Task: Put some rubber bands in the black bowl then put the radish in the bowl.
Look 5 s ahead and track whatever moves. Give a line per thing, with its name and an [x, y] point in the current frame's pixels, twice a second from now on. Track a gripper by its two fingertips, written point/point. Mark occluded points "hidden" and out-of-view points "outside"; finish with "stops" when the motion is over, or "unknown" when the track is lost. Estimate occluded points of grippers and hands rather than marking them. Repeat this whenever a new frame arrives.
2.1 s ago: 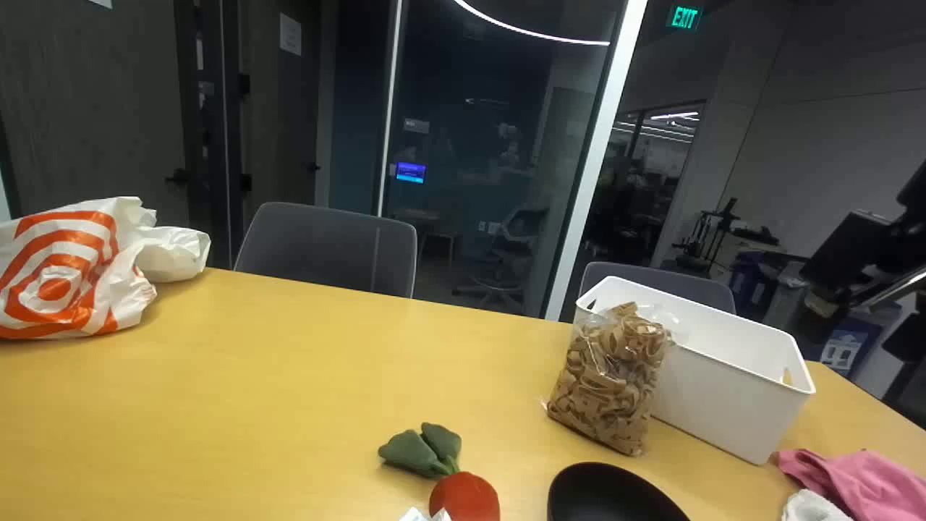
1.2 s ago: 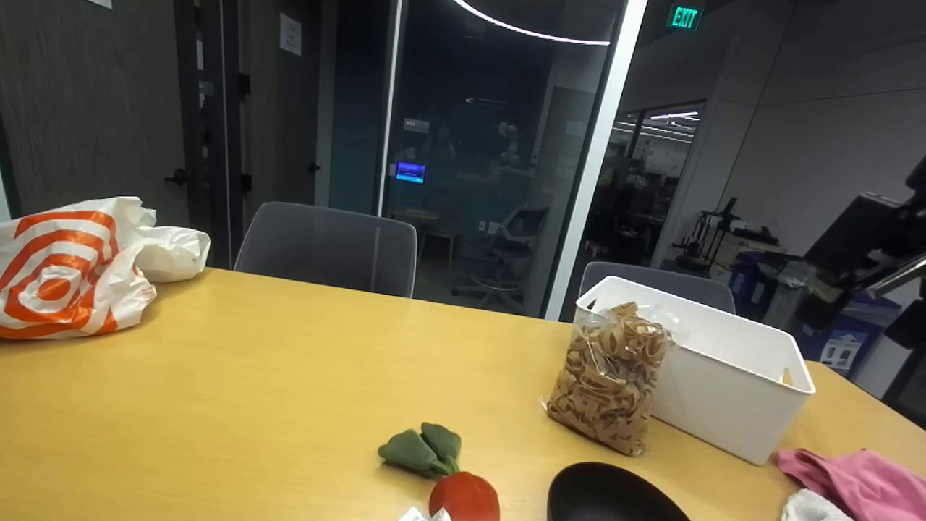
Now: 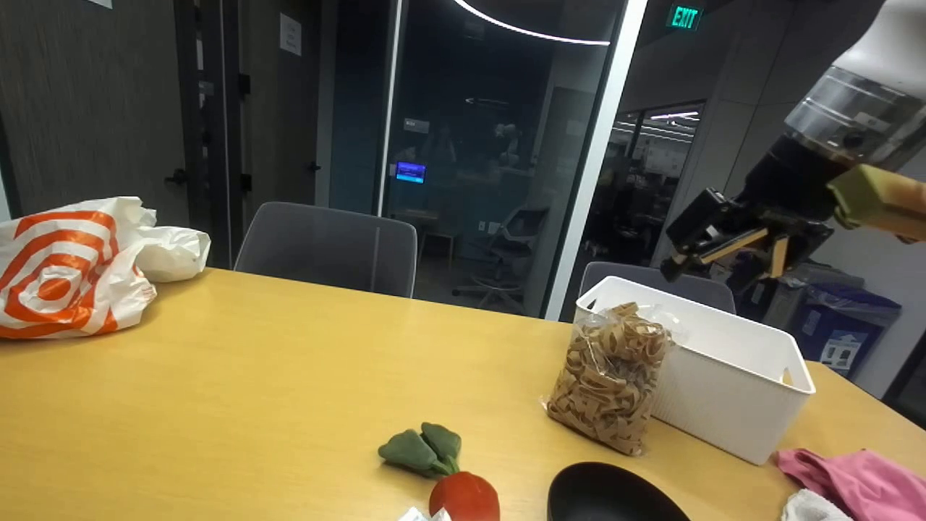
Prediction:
gripper: [731, 290]/[669, 279] [668, 291]/[614, 273] [670, 310]/[616, 291] [683, 321]/[628, 304] [675, 323]/[621, 309] [672, 337]/[619, 321] [644, 330]/[618, 320] [641, 336]/[638, 335] [647, 306]/[642, 304] [662, 280]/[648, 276] [664, 304]/[620, 291]

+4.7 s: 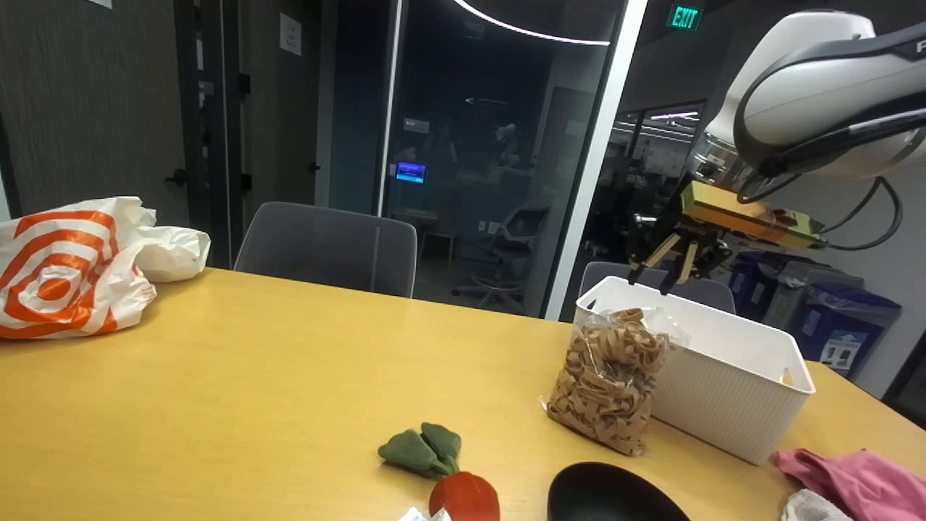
tan rubber bands: [629, 318] [629, 318] [629, 318] [629, 318] [629, 319] [629, 319] [629, 320] [632, 325] [632, 309] [633, 283] [648, 261]
gripper: [662, 292]/[633, 283] [670, 314]/[616, 299] [678, 322]/[624, 308] [676, 314]/[621, 304] [661, 315]/[607, 306] [665, 323]/[616, 312] [661, 331]/[616, 319] [642, 331]/[628, 327] [635, 324]/[629, 322] [637, 281]/[631, 278] [656, 256]/[650, 253]

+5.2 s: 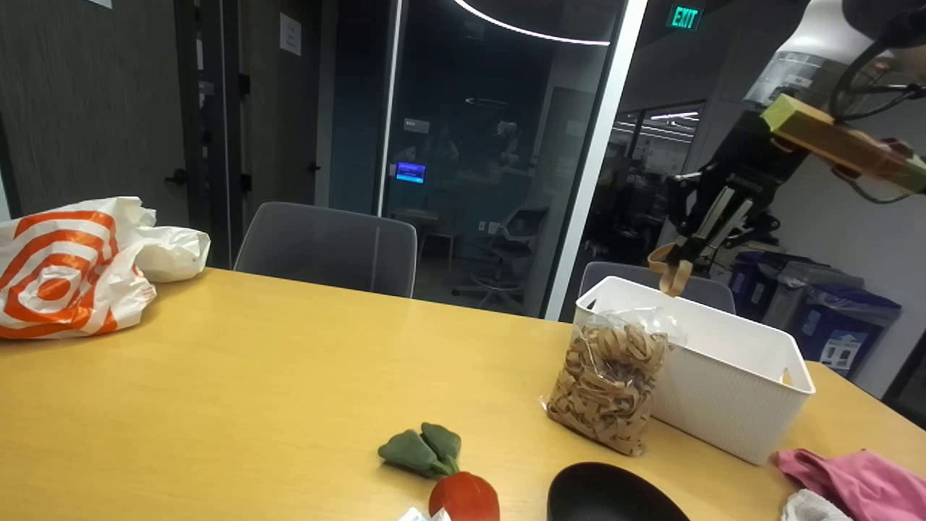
tan rubber bands: [670, 269] [691, 345] [709, 418] hidden hidden hidden hidden hidden hidden hidden hidden
gripper: [681, 268]/[674, 265] [700, 342]/[692, 340] [714, 412]/[707, 411] [718, 419]/[690, 418] [716, 395]/[658, 391] [651, 363]/[600, 364] [626, 410]/[574, 424] [566, 454]/[514, 484] [523, 465]/[474, 498] [495, 485]/[447, 518] [474, 493]/[444, 515]

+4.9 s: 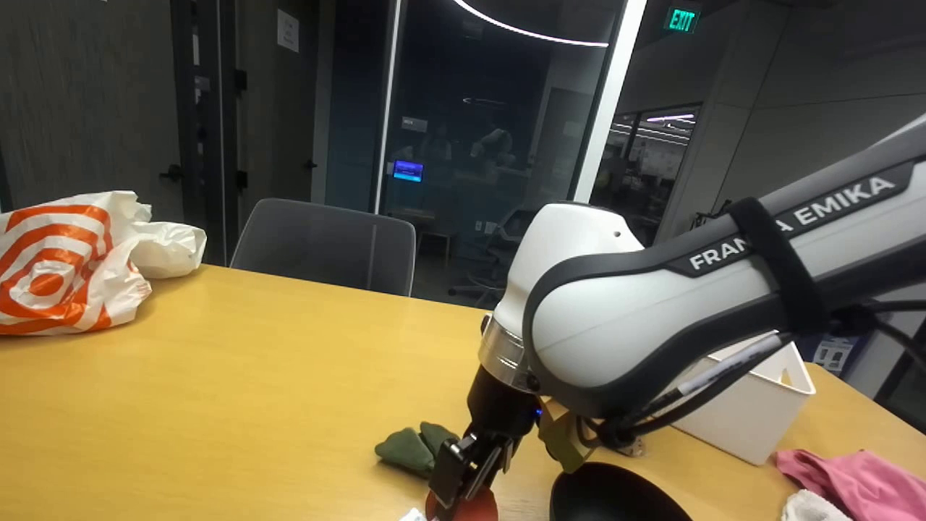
plush radish with green leaves: [446, 483] [444, 481] [469, 450] [588, 432] [641, 474] [626, 499] [621, 499] [616, 499] stops
gripper: [479, 489]/[442, 517] [464, 497]/[453, 506] [489, 446]/[482, 449] [608, 415]/[602, 416] [673, 475]/[663, 478] [699, 451]/[663, 459] [775, 481]/[724, 487] outside outside outside outside

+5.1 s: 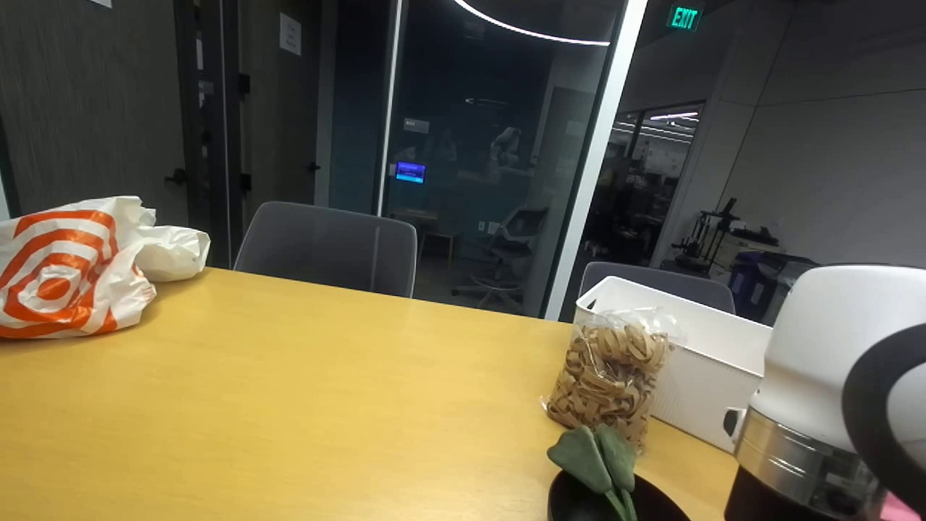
gripper: outside outside outside outside outside outside outside outside outside [683, 488]/[678, 490] [659, 492]/[627, 504]

